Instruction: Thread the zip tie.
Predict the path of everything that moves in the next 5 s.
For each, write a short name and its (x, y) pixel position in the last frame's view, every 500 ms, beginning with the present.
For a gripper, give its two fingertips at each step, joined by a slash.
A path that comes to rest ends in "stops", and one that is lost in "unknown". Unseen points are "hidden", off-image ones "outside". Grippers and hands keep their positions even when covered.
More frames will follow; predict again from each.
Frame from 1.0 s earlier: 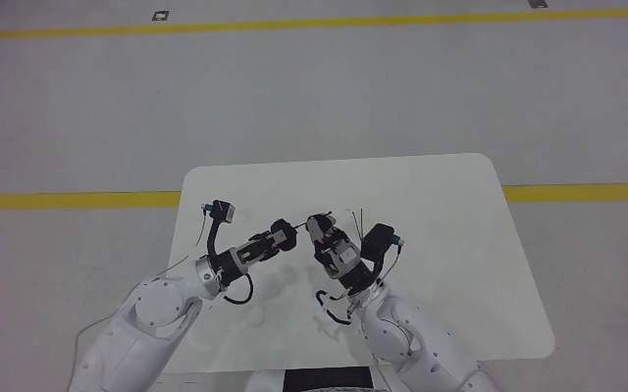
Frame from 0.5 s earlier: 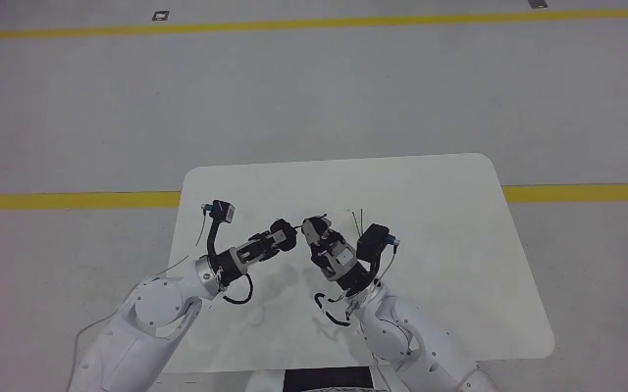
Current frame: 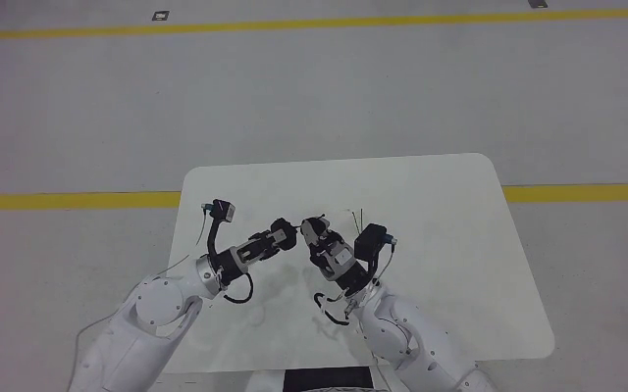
black zip tie: (306, 223) (306, 224) (306, 223) (304, 217) (302, 210) (300, 203) (288, 199) (282, 199) stops
robot's left gripper: (295, 226)/(295, 226) (296, 227)/(296, 226) (294, 224)/(294, 224) (293, 222)/(293, 222) (304, 233)/(304, 233) (296, 217)/(295, 216) (290, 212)/(289, 212) stops
robot's right gripper: (303, 221)/(303, 221) (303, 222)/(303, 222) (303, 223)/(305, 222) (315, 244)/(355, 208) (331, 242)/(384, 202) (327, 248)/(385, 201) (319, 262)/(380, 211) (311, 262)/(375, 211) (296, 250)/(360, 196) (302, 227)/(335, 199) (297, 230)/(328, 201)

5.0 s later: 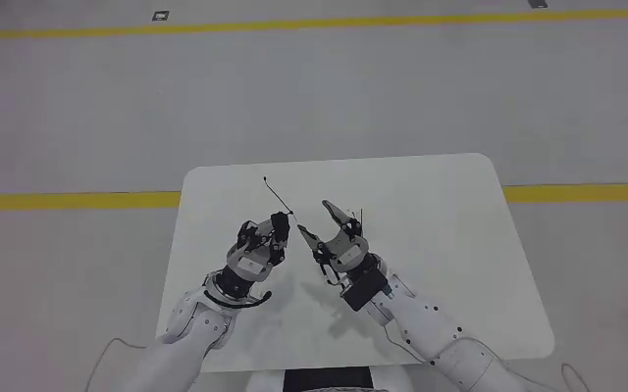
black zip tie: (281, 200) (281, 200) (280, 201) (280, 202) (283, 205) (288, 209) (293, 214) (301, 226) (308, 231) (309, 226) (309, 223)
robot's right gripper: (297, 230)/(328, 201) (291, 228)/(318, 201) (289, 223)/(308, 204) (290, 217)/(302, 205) (289, 216)/(299, 206) (292, 212)/(292, 211) (294, 217)/(294, 216) (300, 226)/(301, 225) (302, 230)/(302, 230) (325, 237)/(371, 204) (368, 215)/(430, 182)

